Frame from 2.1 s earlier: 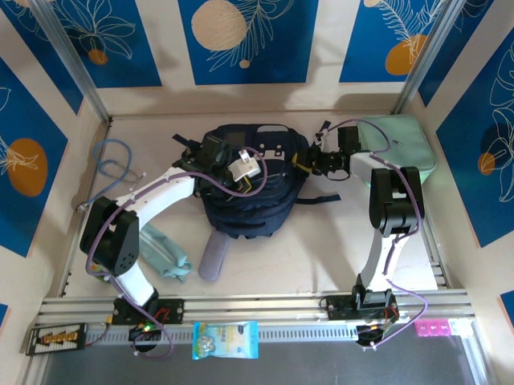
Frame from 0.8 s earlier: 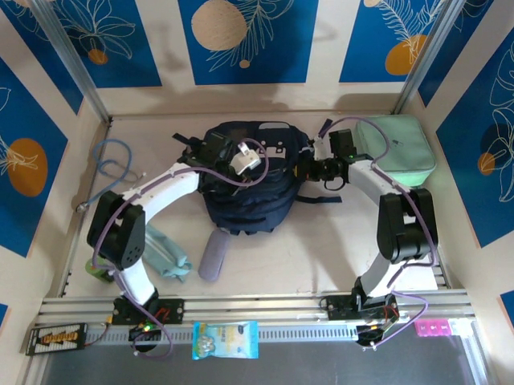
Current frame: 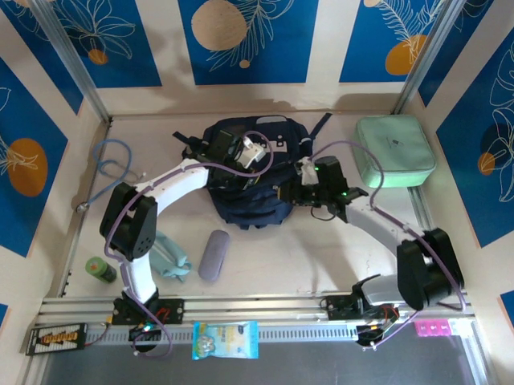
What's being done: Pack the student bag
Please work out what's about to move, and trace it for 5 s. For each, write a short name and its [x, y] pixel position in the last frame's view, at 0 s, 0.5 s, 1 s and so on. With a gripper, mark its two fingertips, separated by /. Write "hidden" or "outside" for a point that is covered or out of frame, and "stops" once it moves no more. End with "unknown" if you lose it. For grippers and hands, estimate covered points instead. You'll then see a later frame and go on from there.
navy blue backpack: [256, 168] [255, 168] [255, 168] [255, 168] [255, 168] [255, 168] [255, 168] [259, 170] [264, 172] [271, 173] [277, 174]
robot's left gripper: [256, 177]/[256, 177] [258, 175]/[258, 175] [258, 178]/[258, 178] [239, 163]/[256, 169] [264, 192]/[278, 192] [269, 190]/[280, 191] [272, 192]/[275, 192] [272, 192]/[275, 192] [261, 197]/[261, 197] [243, 198]/[243, 198] [266, 196]/[266, 196]
robot's right gripper: [279, 193]/[283, 193] [293, 167]/[302, 180] [276, 160]/[283, 174] [275, 169]/[277, 173] [274, 169]/[276, 172] [274, 168]/[275, 171] [274, 168]/[275, 171] [274, 168]/[276, 171] [283, 169]/[284, 172] [296, 171]/[298, 175] [290, 175]/[295, 188]

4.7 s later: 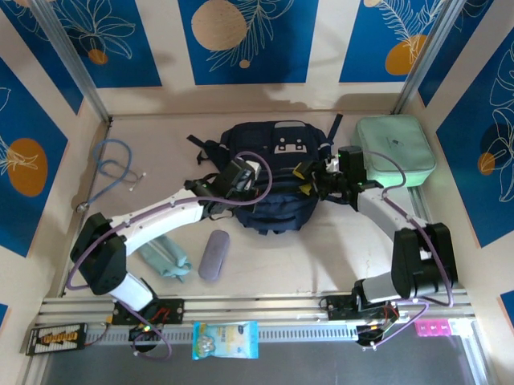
light teal folded cloth: [161, 251] [161, 251] [161, 251] [161, 251] [161, 251] [162, 250] [163, 249] [164, 247] [187, 220] [213, 192] [223, 187]
robot's left gripper: [253, 195]/[253, 195] [272, 198]/[272, 198] [269, 198]/[269, 198] [245, 192]/[245, 192] [237, 175]/[239, 176] [171, 187]/[197, 183] [127, 234]/[152, 216] [140, 239]/[149, 232] [156, 201]/[156, 201] [209, 173]/[209, 173] [219, 168]/[219, 168]
robot's right gripper: [294, 172]/[299, 183] [288, 178]/[293, 190] [291, 182]/[292, 184] [299, 180]/[300, 181] [299, 179]/[299, 180] [284, 189]/[285, 191] [291, 176]/[306, 190] [297, 172]/[316, 183] [267, 177]/[285, 184] [219, 184]/[234, 186] [218, 191]/[235, 192]

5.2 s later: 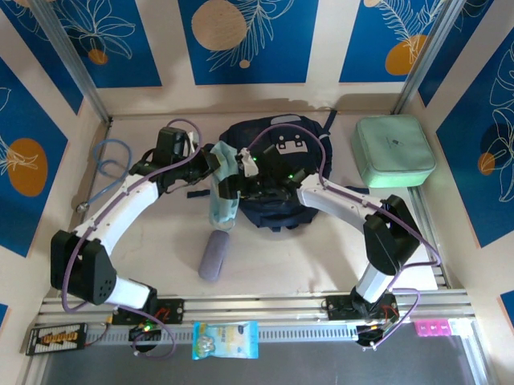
light teal folded cloth: [224, 185] [257, 176] [308, 163] [334, 170] [341, 174] [337, 190] [290, 180] [279, 160] hidden hidden hidden
robot's left gripper: [218, 166]/[220, 165] [207, 168]/[227, 159] [257, 169]/[274, 183] [267, 179]/[273, 196] [271, 181]/[271, 181] [270, 147]/[270, 147] [276, 142]/[276, 142] [283, 143]/[283, 143] [285, 138]/[285, 138] [282, 136]/[282, 136] [284, 143]/[284, 143]
robot's right gripper: [220, 192]/[235, 192] [262, 179]/[265, 180] [330, 166]/[333, 168] [339, 175]/[341, 177] [347, 178]/[349, 181] [341, 196]/[343, 199] [295, 181]/[297, 184] [287, 163]/[288, 167] [273, 156]/[273, 158] [272, 151]/[276, 164] [310, 176]/[313, 189]

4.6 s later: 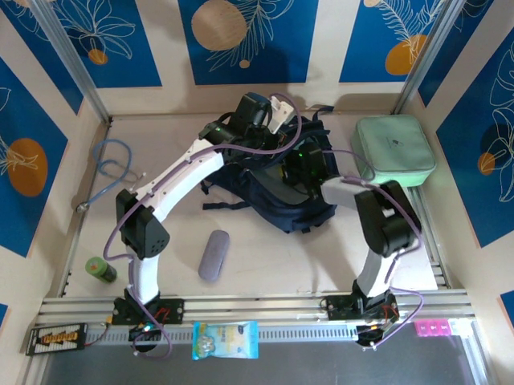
navy blue backpack: [277, 171] [277, 171] [278, 171] [278, 171] [278, 171] [277, 171] [276, 171] [275, 172] [268, 166] [260, 161] [256, 158]
robot's left gripper: [282, 136]/[282, 136] [285, 150]/[287, 153] [263, 163]/[281, 177] [227, 167]/[235, 163] [236, 169]/[242, 164] [237, 171]/[241, 167] [239, 169]/[241, 167] [235, 168]/[235, 168] [225, 167]/[225, 167] stops
robot's right gripper: [278, 155]/[281, 168] [321, 177]/[325, 192] [324, 181]/[334, 198] [310, 187]/[323, 201] [308, 187]/[320, 201] [310, 190]/[322, 204] [309, 195]/[322, 209] [305, 200]/[317, 210] [298, 167]/[309, 174] [267, 173]/[281, 176] [236, 186]/[245, 188]

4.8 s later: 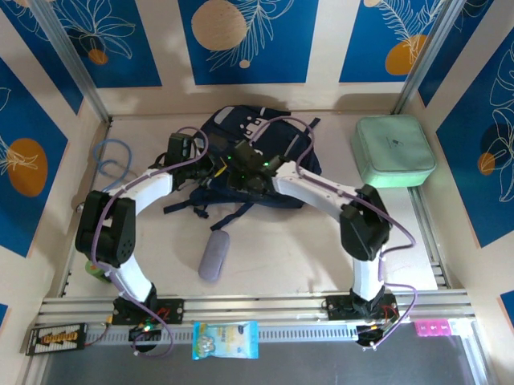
robot's left gripper: [226, 166]/[226, 166] [226, 167]/[226, 167] [226, 167]/[226, 167] [228, 169]/[228, 169] [228, 169]/[228, 169] [227, 169]/[227, 169] [221, 170]/[221, 170] [216, 172]/[216, 172] [215, 172]/[215, 172] [215, 171]/[215, 171] [190, 180]/[200, 169]
robot's right gripper: [236, 183]/[247, 185] [239, 182]/[246, 183] [242, 183]/[249, 184] [261, 191]/[264, 191] [257, 189]/[265, 189] [258, 194]/[263, 193] [272, 196]/[275, 196] [278, 196]/[283, 196] [278, 197]/[281, 197] [294, 187]/[294, 187] [269, 186]/[269, 186]

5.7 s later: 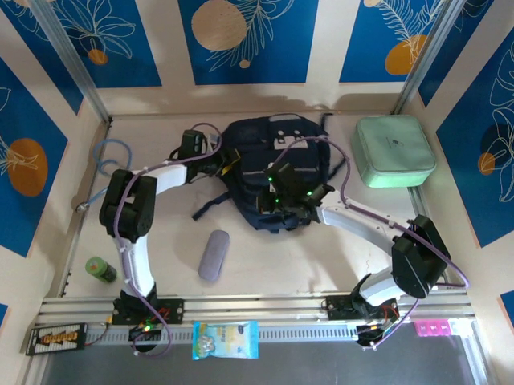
navy blue backpack: [274, 170] [285, 175] [288, 176] [286, 175] [283, 173] [279, 172] [273, 163] [266, 161] stops
robot's left gripper: [233, 166]/[239, 158] [218, 172]/[225, 164] [234, 189]/[239, 183] [240, 191]/[243, 187] [240, 183]/[240, 183] [227, 174]/[228, 172] [208, 178]/[215, 169] [224, 181]/[229, 173] [228, 177]/[230, 175] stops
robot's right gripper: [261, 202]/[262, 202] [250, 197]/[251, 197] [251, 195]/[251, 195] [249, 198]/[249, 198] [263, 205]/[263, 205] [289, 208]/[289, 208] [266, 192]/[266, 192] [246, 192]/[246, 192] [245, 195]/[245, 195] [279, 191]/[279, 191] [301, 180]/[302, 181]

